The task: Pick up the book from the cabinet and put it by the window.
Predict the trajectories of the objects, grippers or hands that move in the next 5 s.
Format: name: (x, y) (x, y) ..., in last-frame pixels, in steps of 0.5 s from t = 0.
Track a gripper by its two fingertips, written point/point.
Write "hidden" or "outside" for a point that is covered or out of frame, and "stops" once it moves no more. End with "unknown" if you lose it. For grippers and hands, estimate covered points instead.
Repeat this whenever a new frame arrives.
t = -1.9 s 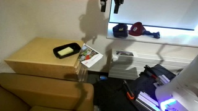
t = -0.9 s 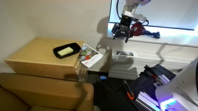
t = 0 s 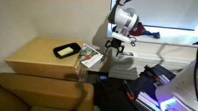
gripper: (116, 56)/(107, 52) (108, 60)/(99, 56) (104, 55)/(96, 51) (103, 50)/(97, 43) (106, 52)/(102, 46) (105, 54)/(102, 47) (103, 55)/(101, 48) (103, 56)/(103, 52) (101, 57)/(101, 54) (100, 58)/(101, 58) (99, 58)/(99, 58)

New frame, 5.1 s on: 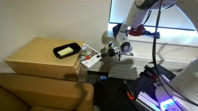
white book with picture cover: (90, 55) (89, 56) (98, 56) (107, 56) (119, 48) (133, 35) (145, 33) (156, 32) (166, 33) (180, 32) (181, 35)
dark blue sock: (152, 34) (152, 34) (152, 34) (152, 34) (152, 34) (152, 34) hidden hidden (153, 35) (161, 35) (161, 35)
gripper: (98, 58)/(99, 58) (95, 56)/(95, 56) (96, 57)/(96, 57) (111, 59)/(111, 59) (128, 47)/(128, 47) (147, 32)/(147, 32) (157, 31)/(157, 31) (164, 32)/(164, 32) (173, 34)/(173, 34) (189, 32)/(189, 32) (186, 34)/(186, 34)

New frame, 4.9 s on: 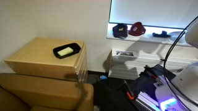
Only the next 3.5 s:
white book with picture cover: (182, 35) (178, 37) (175, 36) (174, 35) (174, 36) (175, 38) stops
dark blue sock: (161, 35) (160, 35) (157, 35) (154, 36) stops
gripper: (187, 34)/(187, 34) (183, 37)/(183, 37) (180, 37)/(180, 37) (179, 36)/(179, 37) (179, 37)/(179, 37) (181, 38)/(181, 39) (184, 41)/(189, 41) (185, 39)/(194, 37)

